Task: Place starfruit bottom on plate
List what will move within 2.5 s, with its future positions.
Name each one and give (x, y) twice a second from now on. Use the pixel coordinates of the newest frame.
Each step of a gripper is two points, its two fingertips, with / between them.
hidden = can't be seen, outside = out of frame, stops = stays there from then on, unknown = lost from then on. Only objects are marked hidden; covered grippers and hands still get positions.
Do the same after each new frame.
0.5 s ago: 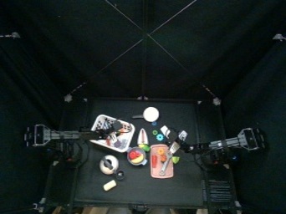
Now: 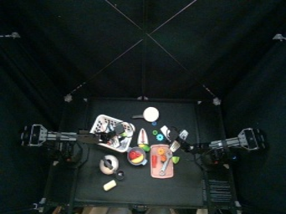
green starfruit piece: (123, 134) (140, 154) (153, 165) (158, 168) stops
left gripper: (122, 131)/(126, 136) (141, 151)/(142, 156) (155, 162)/(155, 168) (160, 165)/(160, 171) stops

